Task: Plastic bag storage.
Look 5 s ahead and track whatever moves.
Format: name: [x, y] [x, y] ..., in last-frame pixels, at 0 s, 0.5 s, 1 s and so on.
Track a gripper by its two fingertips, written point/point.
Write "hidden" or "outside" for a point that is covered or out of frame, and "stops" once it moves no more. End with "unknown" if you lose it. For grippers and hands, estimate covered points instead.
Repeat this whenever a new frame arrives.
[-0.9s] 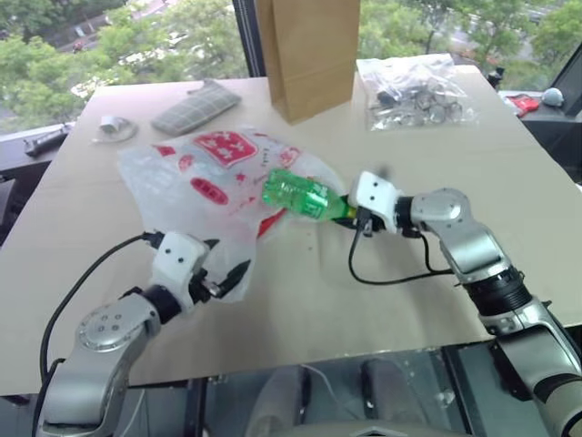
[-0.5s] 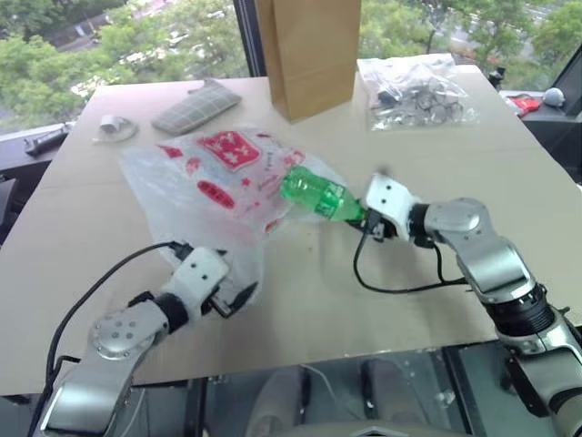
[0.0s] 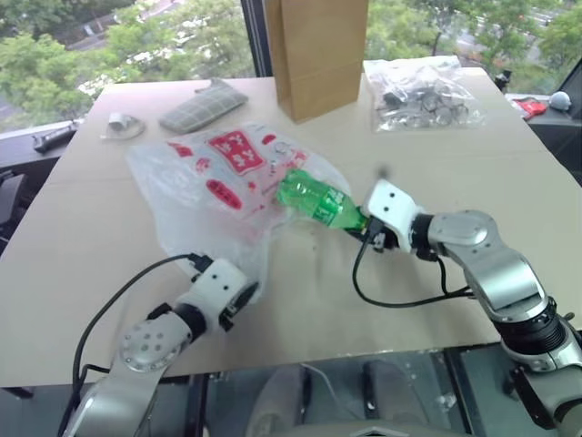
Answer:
white plastic bag with red print: [229, 190] [226, 185] [223, 168] [216, 168] [221, 159] [227, 150] [264, 130] [366, 128] [450, 118] [419, 144] [388, 169]
green soda bottle: [319, 200] [320, 203] [298, 207] [200, 186] [198, 192] [196, 197] [229, 200] [337, 196] [426, 185] [386, 177] [346, 169]
red snack packet: [267, 190] [266, 192] [263, 188] [266, 196] [264, 184] [263, 173] [288, 155] [373, 151] [428, 146] [399, 184] [369, 222]
dark blue mug: hidden hidden [224, 165] [231, 153] [234, 157] [237, 160] [268, 156] [382, 159] [468, 168] [433, 168] [399, 169]
left gripper: [235, 267]/[259, 283] [233, 226]/[236, 229] [200, 147]/[205, 149] [216, 163]/[220, 166] [209, 139]/[213, 142] [201, 115]/[206, 118] [175, 48]/[180, 52] [207, 57]/[212, 61] [236, 75]/[241, 77] [246, 110]/[250, 112] [255, 144]/[258, 147]
right gripper: [352, 210]/[344, 229] [353, 213]/[345, 231] [333, 217]/[326, 232] [246, 171]/[239, 186] [279, 144]/[274, 154] [312, 116]/[309, 123] [373, 30]/[369, 34] [439, 13]/[435, 15] [482, 0]/[478, 0] [443, 92]/[440, 94] [405, 184]/[401, 187]

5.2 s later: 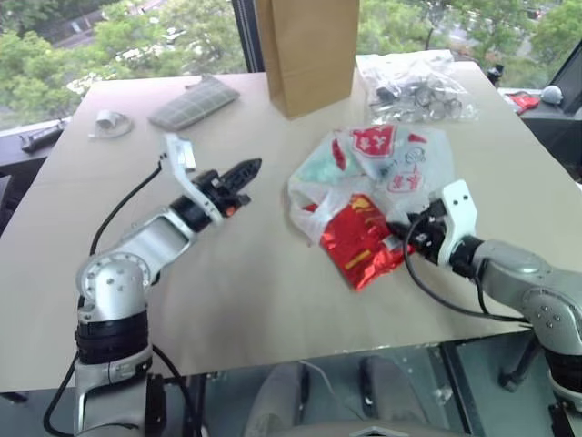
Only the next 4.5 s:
white plastic bag with red print: [376, 179] [379, 180] [380, 180] [388, 164] [402, 109] [413, 91] [424, 68] [403, 119] [381, 170] [376, 191]
green soda bottle: [330, 166] [333, 167] [334, 168] [345, 167] [369, 162] [375, 153] [382, 137] [371, 147] [361, 157] [359, 161]
red snack packet: [357, 237] [360, 238] [363, 238] [377, 211] [404, 111] [409, 103] [416, 86] [402, 136] [388, 186] [385, 208]
dark blue mug: [385, 169] [388, 170] [389, 171] [395, 166] [401, 156] [414, 143] [427, 125] [411, 145] [396, 166] [392, 174]
left gripper: [259, 158]/[262, 161] [287, 195]/[300, 212] [315, 210]/[332, 234] [332, 190]/[335, 194] [309, 45]/[312, 48] [325, 20]/[329, 21] [332, 0]/[336, 0] [309, 83]/[312, 84] [286, 166]/[289, 168] [264, 200]/[278, 207]
right gripper: [389, 221]/[386, 225] [420, 213]/[390, 234] [420, 207]/[392, 226] [420, 168]/[415, 171] [497, 16]/[492, 20] [511, 7]/[507, 9] [538, 0]/[535, 0] [486, 112]/[480, 114] [435, 223]/[426, 228] [425, 270]/[406, 281]

